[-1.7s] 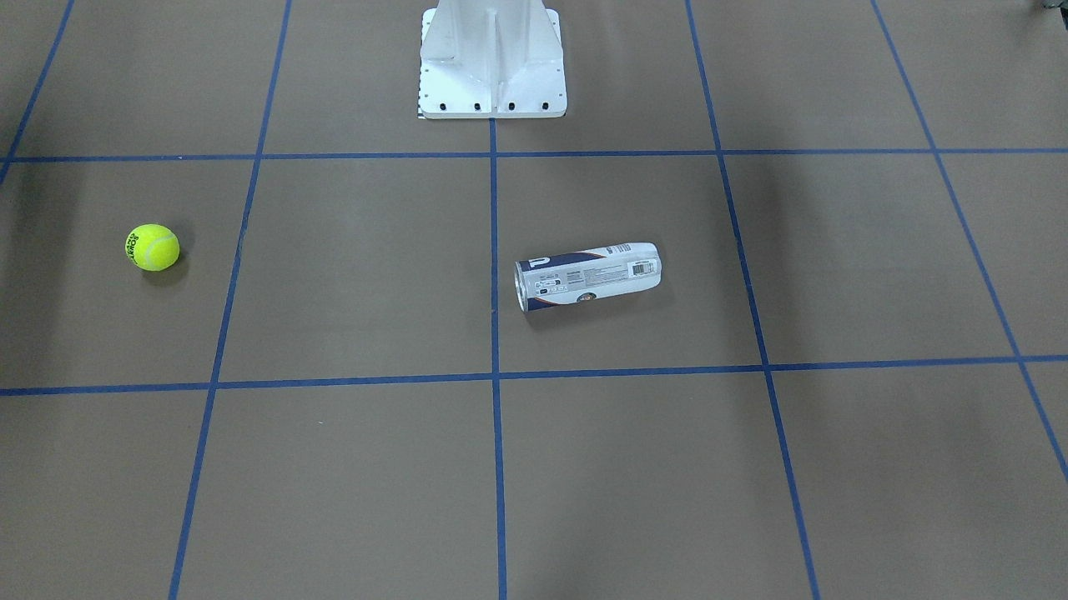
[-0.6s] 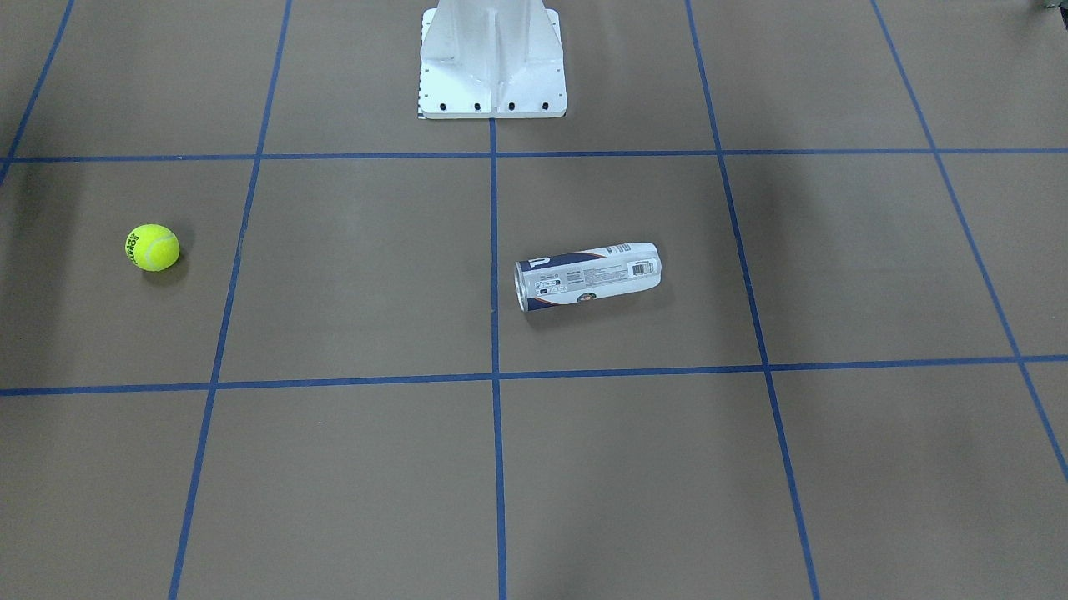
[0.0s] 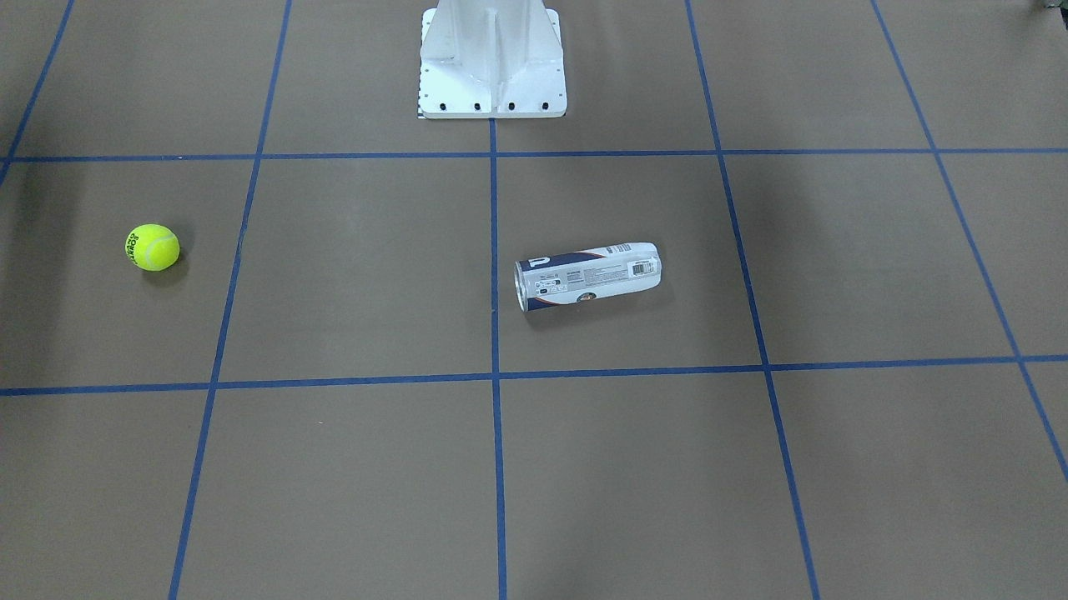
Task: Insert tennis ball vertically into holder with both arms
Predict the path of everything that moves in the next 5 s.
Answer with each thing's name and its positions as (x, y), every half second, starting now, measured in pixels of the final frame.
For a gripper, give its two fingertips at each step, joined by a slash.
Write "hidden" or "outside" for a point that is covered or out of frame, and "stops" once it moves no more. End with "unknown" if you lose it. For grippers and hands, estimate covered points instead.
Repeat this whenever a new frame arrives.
robot's left gripper: outside outside/(1030, 288) (814, 365)/(752, 299) (648, 323)/(612, 259) (581, 292)/(564, 233) (553, 278)/(547, 225) (546, 286)/(536, 235) (541, 300)/(529, 249) (544, 307)/(532, 257) stops

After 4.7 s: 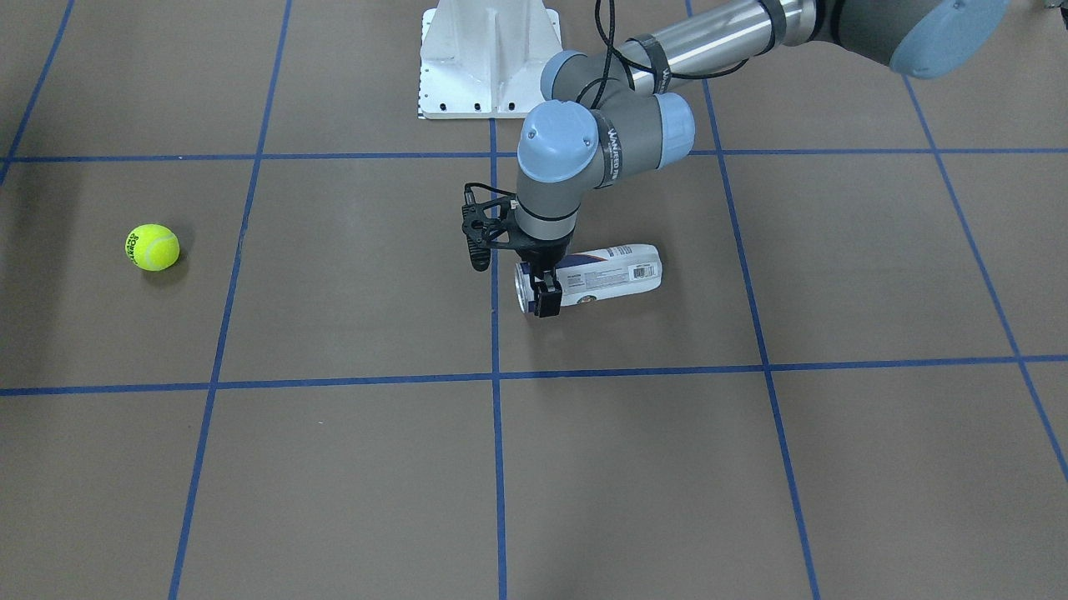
white tennis ball can: (587, 277) (587, 277) (587, 277) (587, 276) (585, 274) (565, 270) (537, 266) (508, 269) (477, 274) (460, 275) (464, 273)
robot's left gripper: (541, 313)/(530, 263) (541, 312)/(530, 263) (536, 311)/(525, 262) (532, 318)/(519, 271) (528, 314)/(518, 274) (510, 304)/(500, 263) (478, 299)/(462, 253) (439, 300)/(420, 249) (428, 295)/(405, 243) (439, 279)/(413, 229) (449, 275)/(423, 227)

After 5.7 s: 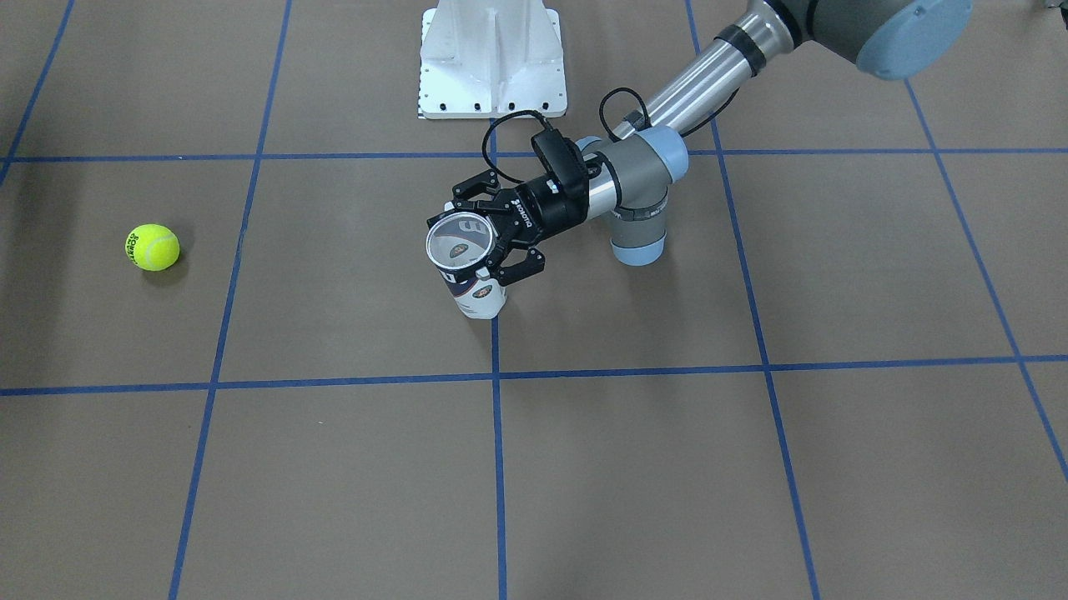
robot's left gripper: (454, 276)/(430, 230) (466, 278)/(443, 234) (471, 272)/(445, 223) (475, 269)/(446, 214) (478, 270)/(448, 215) stops
robot's right gripper: outside outside outside outside outside outside outside (46, 243)/outside (127, 238)/(65, 235) (162, 239)/(103, 235) (170, 253)/(115, 248)

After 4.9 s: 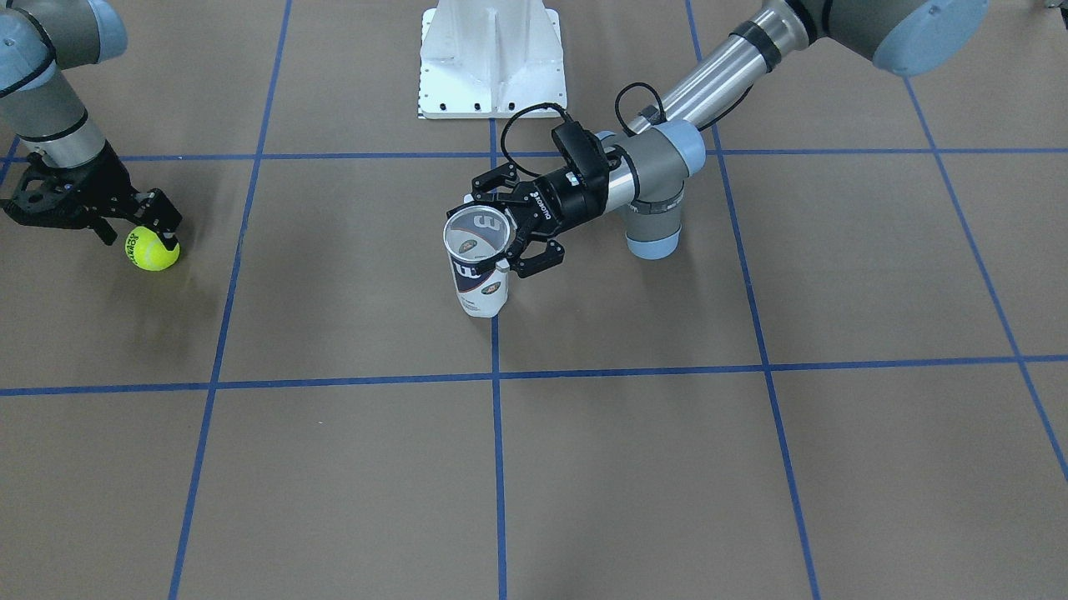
yellow tennis ball: (152, 247) (162, 244) (181, 240) (240, 230) (353, 209) (444, 211) (463, 215) (469, 217) (474, 221) stops
robot's right gripper: (170, 250)/(113, 245) (170, 255)/(129, 252) (185, 244)/(145, 243) (257, 238)/(211, 232) (385, 215)/(336, 204) (473, 221)/(421, 206) (504, 234)/(453, 217) (502, 231)/(451, 215) (497, 215)/(428, 192) (493, 208)/(422, 186) (480, 214)/(408, 192)

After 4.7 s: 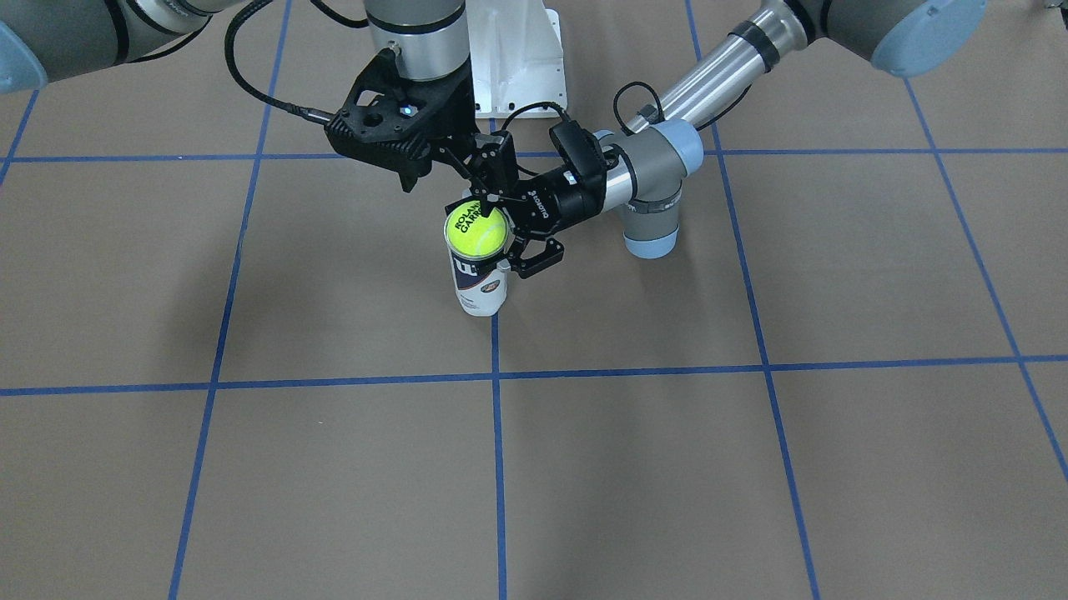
robot's left gripper: (473, 268)/(447, 217) (477, 270)/(447, 214) (482, 265)/(452, 208) (495, 263)/(465, 207) stops
robot's right gripper: (486, 211)/(415, 189) (473, 218)/(400, 196) (445, 222)/(370, 202) (440, 223)/(365, 203) (447, 218)/(373, 199) (459, 202)/(423, 194) (461, 206)/(461, 206) (469, 212)/(469, 212) (448, 201)/(416, 196) (356, 239)/(273, 228) (210, 275)/(117, 278)

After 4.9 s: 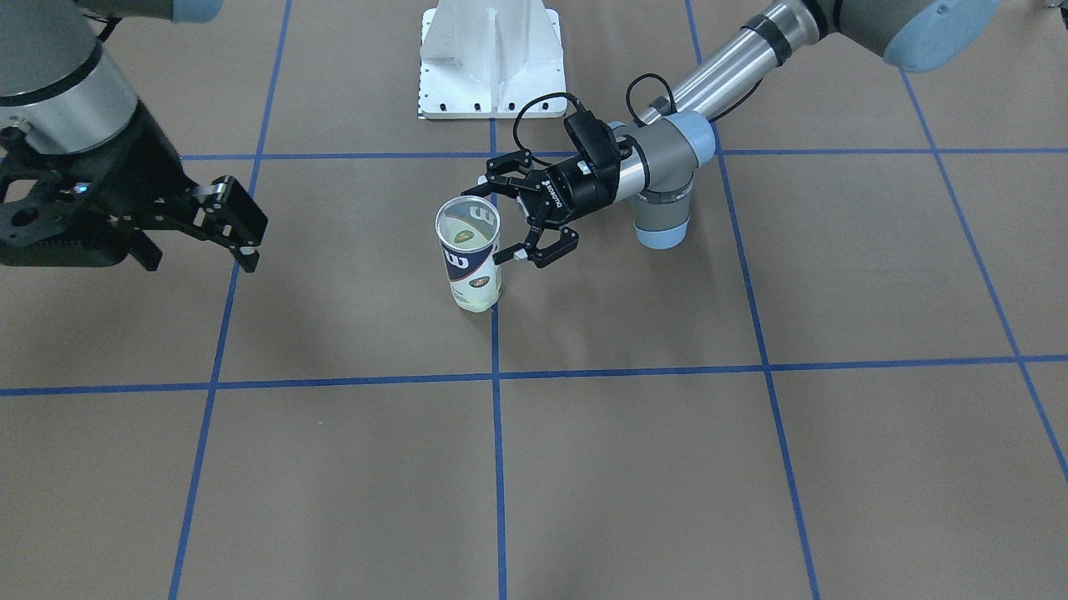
yellow tennis ball: hidden hidden hidden hidden hidden hidden hidden hidden hidden (173, 414) (306, 290)
robot's right gripper: (248, 264)/(157, 264) (104, 339)/(4, 348) outside outside outside outside outside outside (33, 508)/outside (204, 404)/(164, 397) (353, 253)/(316, 255)

